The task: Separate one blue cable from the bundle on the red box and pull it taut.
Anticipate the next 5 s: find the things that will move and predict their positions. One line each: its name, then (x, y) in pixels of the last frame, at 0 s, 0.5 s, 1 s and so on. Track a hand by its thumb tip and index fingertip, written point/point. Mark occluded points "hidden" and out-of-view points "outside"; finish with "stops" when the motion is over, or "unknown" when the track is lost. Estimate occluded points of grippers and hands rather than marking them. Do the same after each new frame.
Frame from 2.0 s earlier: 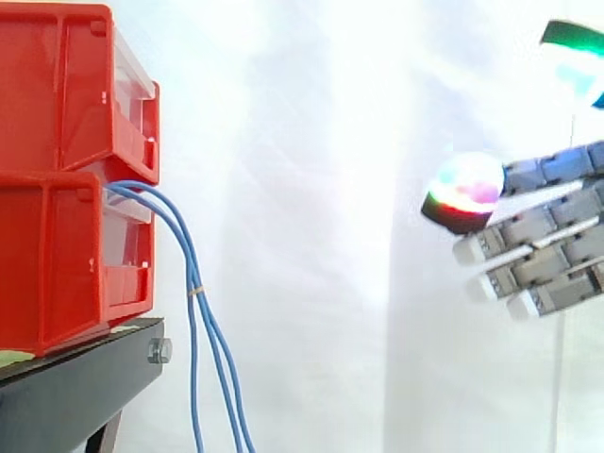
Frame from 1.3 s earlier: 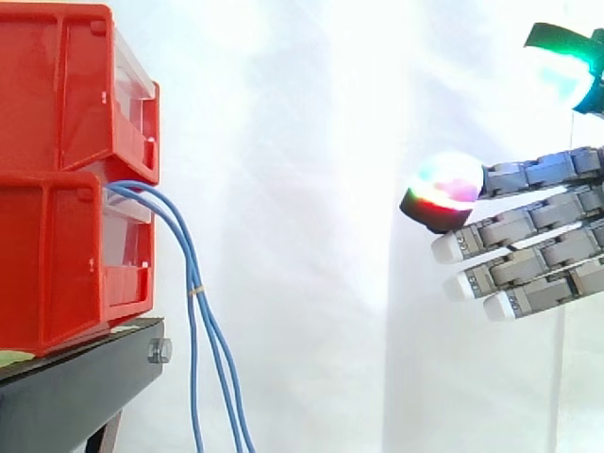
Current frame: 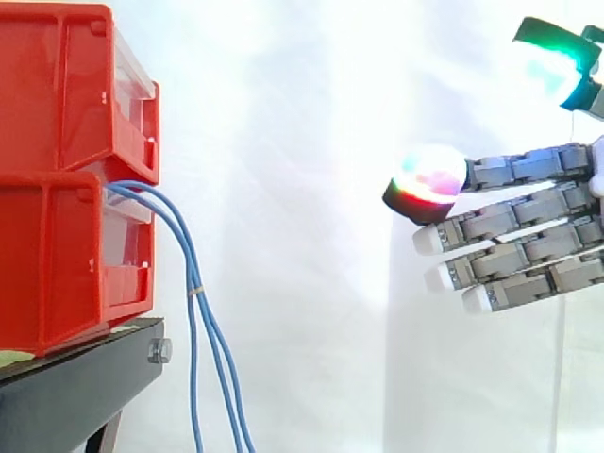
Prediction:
blue cable: (206, 307) (206, 307) (206, 307) (206, 307) (213, 305) (222, 302) (232, 298) (226, 298) (268, 284) (287, 274) (290, 274)
tied pair of blue cables: (195, 292) (195, 292) (195, 292) (195, 292) (202, 289) (210, 286) (218, 282) (215, 279) (247, 275) (260, 271) (267, 269)
five-fingered robot hand: (520, 77)/(410, 171) (425, 142)/(325, 230) (362, 198)/(259, 284) (320, 253)/(206, 338) (301, 271)/(188, 352) (286, 278)/(179, 355) (281, 309)/(208, 360) (272, 298)/(195, 349) (287, 252)/(211, 284) (300, 237)/(223, 263) (301, 261)/(238, 258)

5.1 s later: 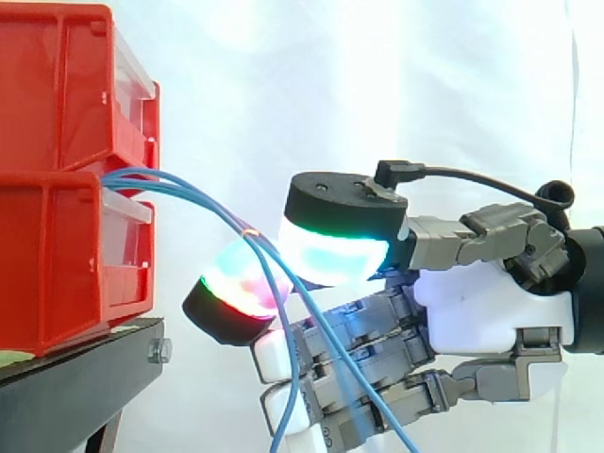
blue cable: (290, 275) (291, 276) (320, 273) (320, 273) (316, 275) (325, 250) (350, 227) (335, 214) (334, 207) (342, 210) (346, 212)
tied pair of blue cables: (269, 269) (270, 271) (188, 302) (197, 297) stops
five-fingered robot hand: (300, 267)/(242, 257) (302, 266)/(249, 262) (311, 240)/(276, 265) (315, 260)/(279, 265) (311, 261)/(278, 261) (325, 240)/(288, 235) (347, 212)/(313, 217) (338, 204)/(314, 218) (339, 185)/(318, 218) (350, 192)/(320, 217) (345, 203)/(320, 216)

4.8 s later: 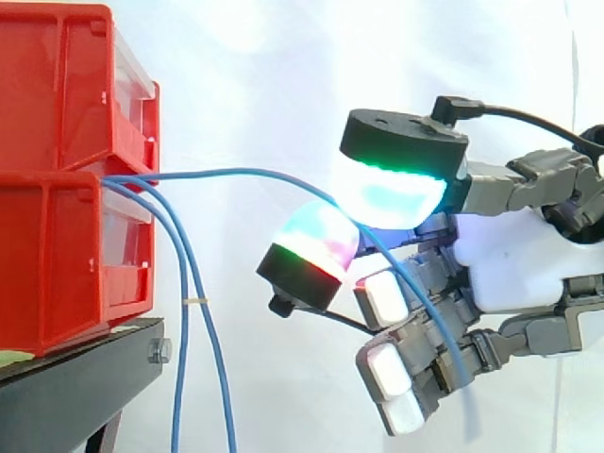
blue cable: (338, 207) (353, 220) (352, 226) (355, 227) (351, 223) (347, 218) (346, 203) (344, 191) (344, 200) (343, 208) (343, 210)
five-fingered robot hand: (352, 208)/(323, 216) (337, 200)/(319, 217) (331, 196)/(325, 222) (328, 175)/(323, 220) (324, 165)/(317, 209) (320, 156)/(311, 199) (320, 156)/(309, 201) (320, 155)/(307, 203) (323, 132)/(303, 205) (325, 115)/(303, 213) (325, 115)/(307, 222)

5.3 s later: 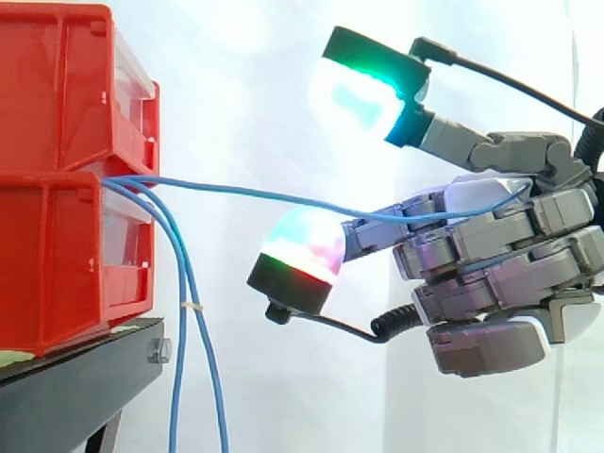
blue cable: (343, 210) (343, 208) (342, 204) (341, 200) (342, 199) (343, 198) (343, 198) (342, 198) (338, 194) (337, 195) (336, 202)
five-fingered robot hand: (325, 115)/(310, 222) (336, 118)/(312, 213) (339, 148)/(313, 205) (335, 189)/(315, 196) (325, 168)/(315, 200) (320, 147)/(314, 203) (334, 144)/(314, 203) (349, 185)/(315, 202) (331, 182)/(312, 197) (330, 185)/(312, 198) (338, 198)/(310, 199)

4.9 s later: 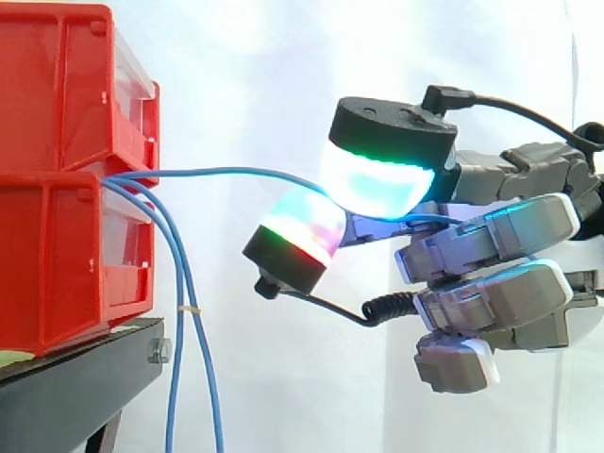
blue cable: (336, 203) (334, 200) (333, 198) (330, 194) (321, 183) stops
five-fingered robot hand: (339, 199)/(311, 199) (333, 194)/(308, 199) (330, 190)/(306, 198) (330, 187)/(304, 194) stops

